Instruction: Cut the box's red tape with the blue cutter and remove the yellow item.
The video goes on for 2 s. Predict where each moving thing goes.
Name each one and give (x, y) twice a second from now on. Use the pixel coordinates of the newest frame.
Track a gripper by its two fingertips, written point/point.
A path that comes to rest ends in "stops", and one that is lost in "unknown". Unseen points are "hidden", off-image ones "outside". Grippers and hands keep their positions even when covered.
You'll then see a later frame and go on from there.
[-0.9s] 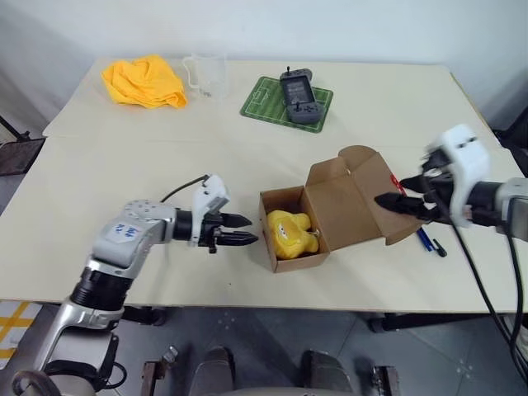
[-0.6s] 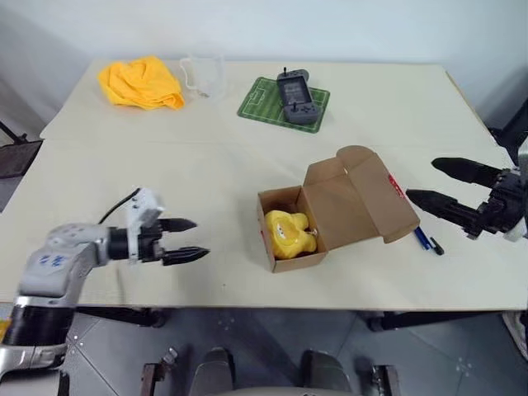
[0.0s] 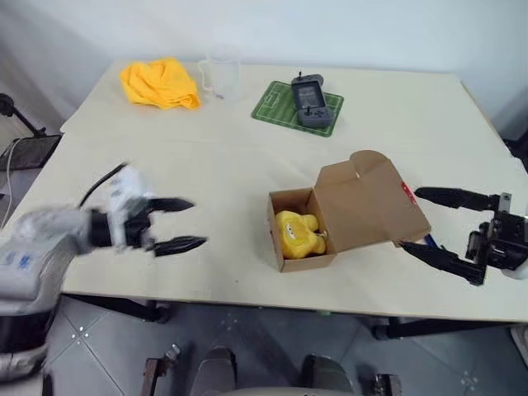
yellow toy: (299, 234) (295, 234) (296, 235) (332, 194) (186, 197)
left gripper: (208, 239)/(196, 205) (299, 238)/(295, 203) (301, 246)/(297, 218) (336, 193)/(328, 179) (187, 198)/(179, 189)
right gripper: (399, 243)/(414, 192) (403, 262)/(425, 214) (400, 272)/(426, 225) (397, 269)/(422, 224) (336, 270)/(349, 215)

